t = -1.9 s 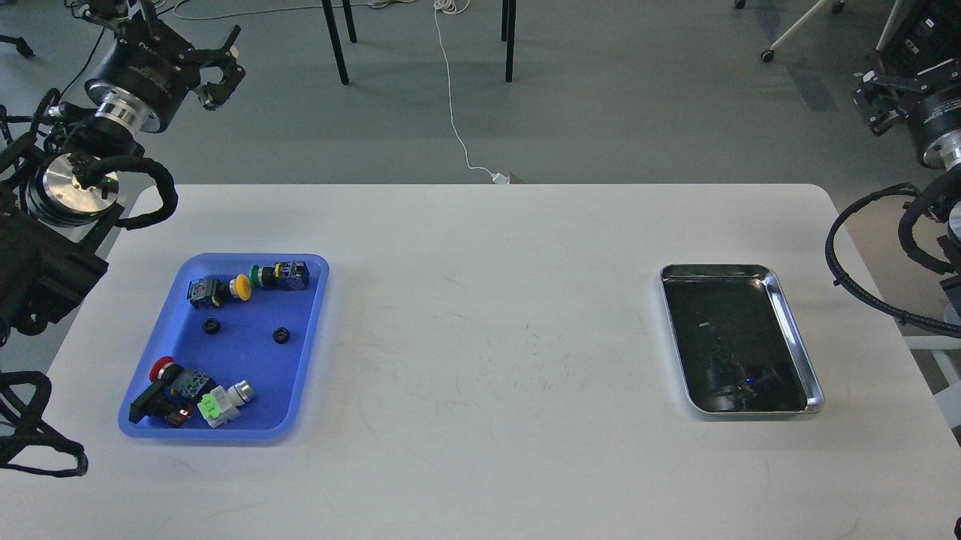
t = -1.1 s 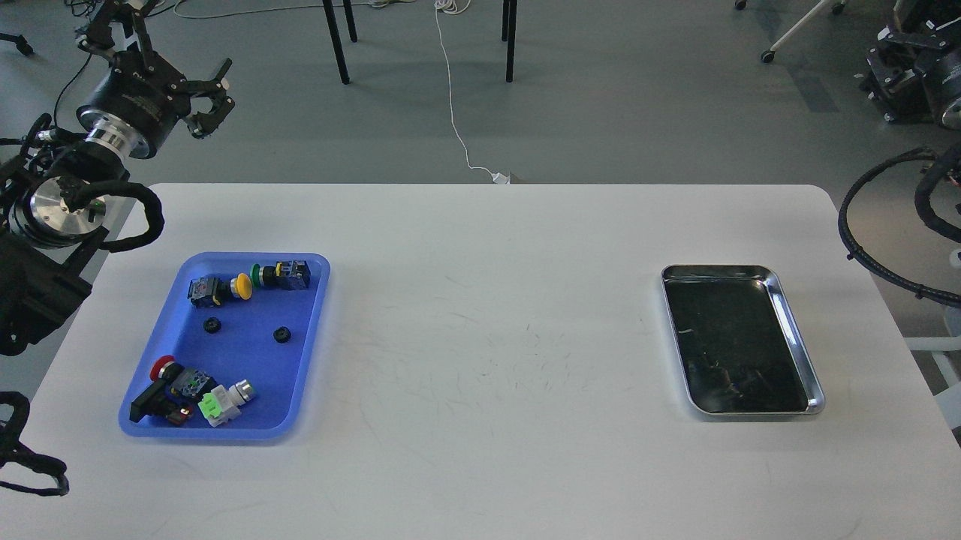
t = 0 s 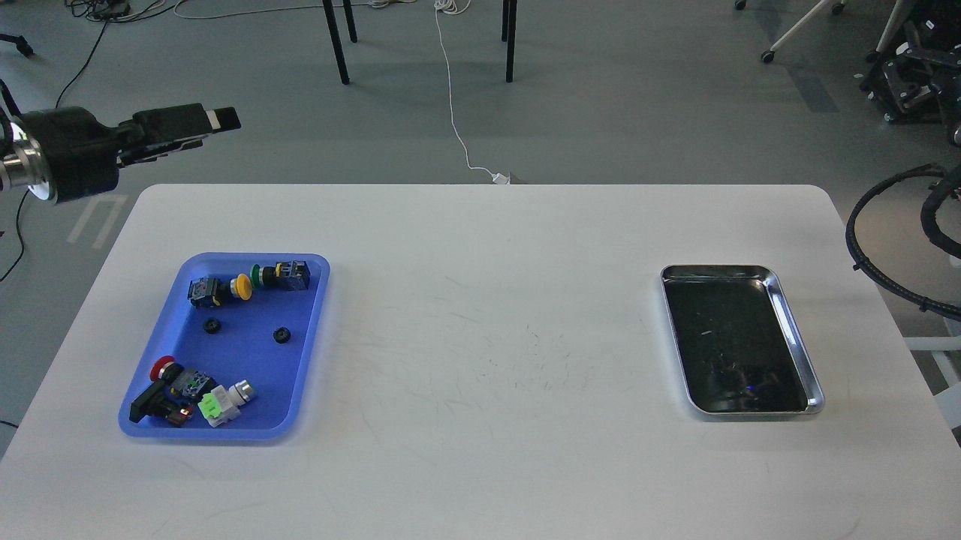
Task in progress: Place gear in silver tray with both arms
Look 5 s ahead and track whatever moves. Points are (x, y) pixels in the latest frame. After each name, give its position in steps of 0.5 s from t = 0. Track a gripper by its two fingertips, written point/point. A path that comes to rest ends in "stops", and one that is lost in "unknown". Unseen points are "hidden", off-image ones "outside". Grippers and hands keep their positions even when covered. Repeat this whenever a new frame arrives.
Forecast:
small black gear: (212, 326) hidden hidden (212, 326) (212, 326) (214, 326) (272, 250) (379, 211) (521, 300) (563, 336) (544, 336)
robot's left gripper: (230, 114)/(197, 135) (247, 263)/(203, 253) (239, 319)/(204, 306) (236, 325)/(203, 314) (229, 330)/(206, 323) (224, 327)/(218, 325) (235, 253)/(228, 250) (448, 196)/(443, 191) (561, 309)/(556, 303) (574, 346)/(568, 340) (550, 334)/(542, 327)
robot's right gripper: outside/(913, 22) outside/(924, 26) outside/(922, 31) outside/(920, 34) outside/(920, 34) outside/(921, 34) outside/(937, 29) outside outside/(928, 196) outside/(908, 196) outside/(910, 194)

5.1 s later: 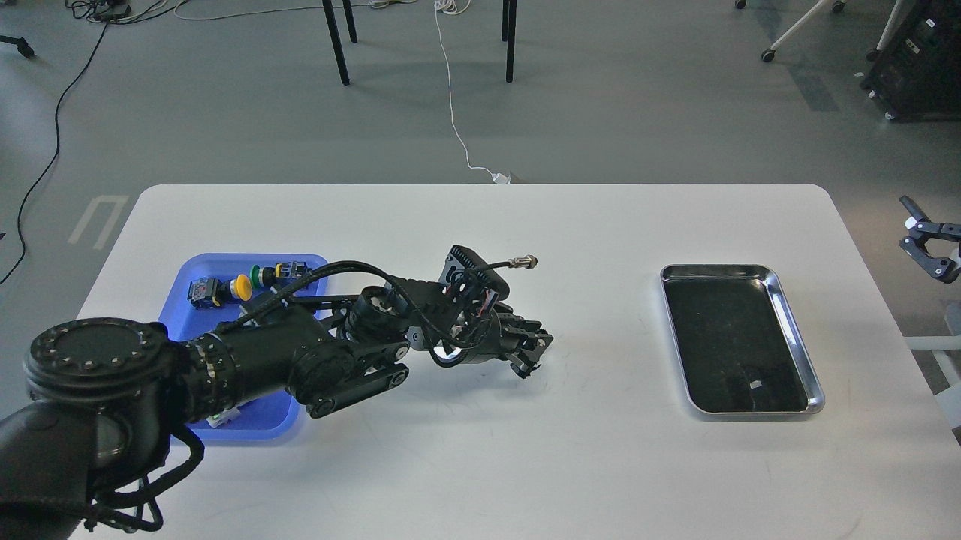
robot's left gripper: (548, 339)/(540, 331) (555, 354)/(527, 325) (613, 227)/(566, 230) outside/(408, 39) outside/(304, 55) outside/(287, 55) outside/(252, 44) outside/(247, 46) outside/(244, 48) outside/(238, 49) (165, 1)/(237, 60)
robot's right gripper: outside/(911, 194) outside/(911, 192) outside/(957, 103) outside/(829, 11) (562, 112)/(602, 144) (530, 295)/(572, 275) (531, 352)/(560, 336) (537, 344)/(559, 333) (529, 340)/(551, 330) (531, 342)/(541, 337) (535, 347)/(543, 343)

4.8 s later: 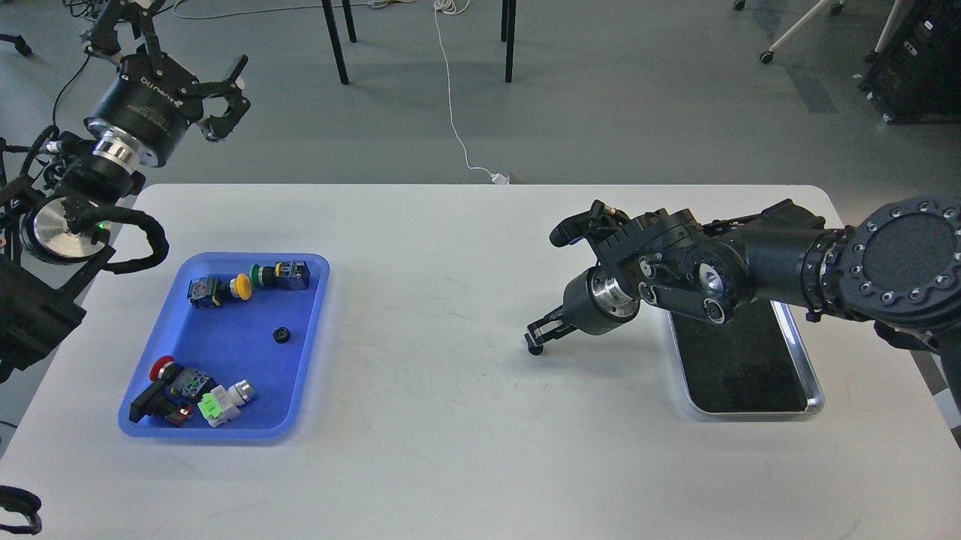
robot's left gripper: outside/(237, 57) (165, 1)/(237, 60) outside/(230, 58) outside/(227, 58) (155, 1)/(227, 60) (149, 1)/(222, 60) (146, 11)/(218, 69) (147, 13)/(218, 71) (145, 13)/(217, 71) (139, 6)/(212, 64) (149, 9)/(221, 68)
robot's right gripper: (533, 345)/(541, 341) (536, 348)/(547, 342) (532, 343)/(545, 337) (532, 339)/(545, 333) (518, 342)/(545, 330) (521, 350)/(545, 340) (527, 356)/(547, 347) (533, 356)/(543, 351) (537, 354)/(545, 350) (575, 313)/(584, 309) (737, 379)/(747, 376)

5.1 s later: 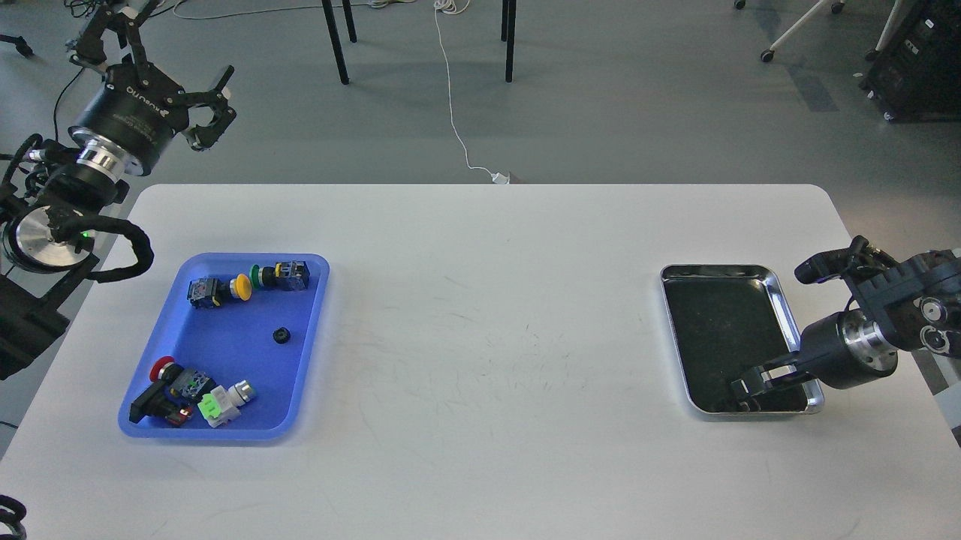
robot's left gripper: (153, 9)/(224, 68) (159, 10)/(229, 69) (219, 22)/(256, 95) (292, 187)/(269, 225) (309, 291)/(263, 273) (302, 334)/(274, 309) (283, 334)/(260, 315) (290, 337)/(267, 318) (284, 341)/(266, 326) (286, 340)/(269, 326) (297, 339)/(277, 323)
robot's right gripper: (739, 390)/(750, 387) (723, 377)/(756, 371) (715, 167)/(744, 195) (783, 50)/(743, 118) (814, 59)/(745, 108) (812, 172)/(743, 208) (820, 175)/(750, 211) (818, 178)/(748, 213) (821, 177)/(751, 213) (831, 175)/(761, 212) (832, 173)/(761, 210)

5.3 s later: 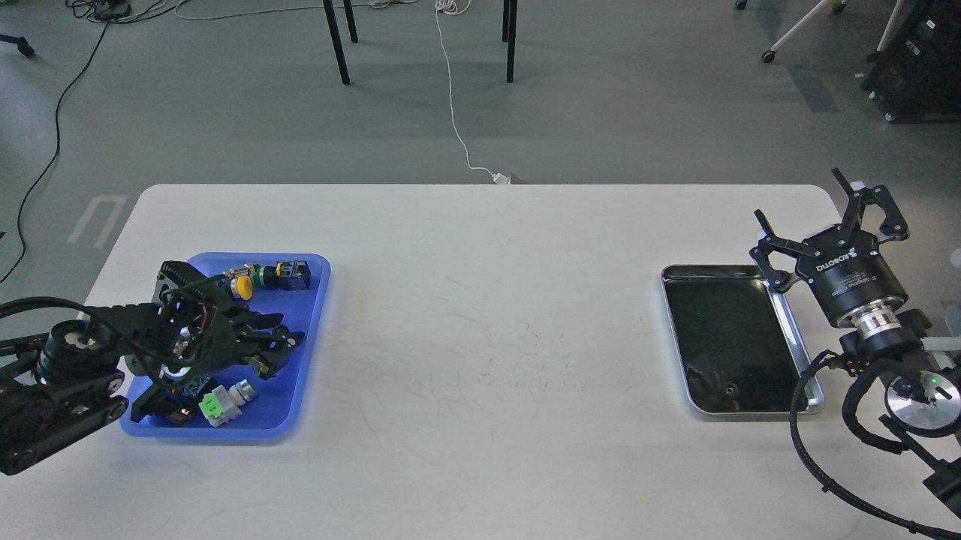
small black gear: (281, 334) (264, 318) (333, 235) (468, 271) (579, 343) (543, 338) (550, 351) stops
robot's left gripper: (299, 337)/(282, 324) (292, 328)/(283, 322) (299, 219)/(289, 213) (550, 273)/(542, 264) (586, 343)/(577, 333) (562, 346)/(547, 328) (606, 269)/(571, 254) (346, 6)/(376, 71) outside/(290, 39) outside/(277, 32) outside/(240, 32)
robot's right gripper: (833, 172)/(762, 209) (830, 165)/(759, 202) (867, 150)/(790, 192) (953, 172)/(872, 219) outside/(893, 230) outside/(888, 221) outside/(917, 146) (747, 11)/(735, 82) (539, 259)/(576, 259) (501, 351)/(531, 312) (538, 362)/(558, 327)

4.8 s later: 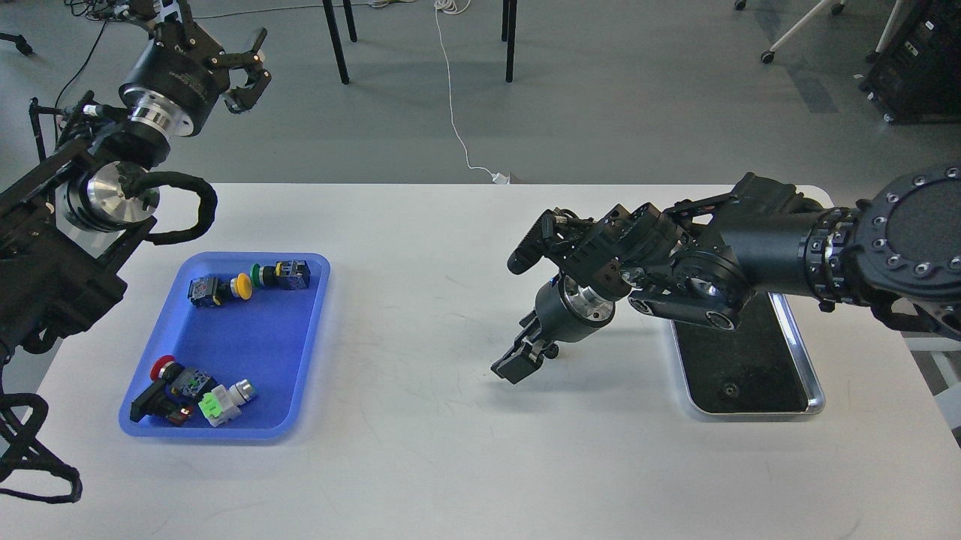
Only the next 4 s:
small black gear: (550, 351) hidden hidden hidden hidden hidden (749, 337) stops
robot's left gripper: outside/(251, 29) outside/(234, 32) outside/(227, 29) outside/(220, 30) outside/(203, 25) outside/(205, 25) outside/(213, 29) outside/(217, 29) (198, 18)/(261, 74)
robot's right gripper: (509, 370)/(534, 331) (541, 356)/(558, 325) (543, 361)/(554, 342) (547, 357)/(552, 348) (607, 279)/(613, 271) (745, 326)/(754, 316) (740, 343)/(763, 317) (655, 189)/(700, 174) outside/(639, 22)

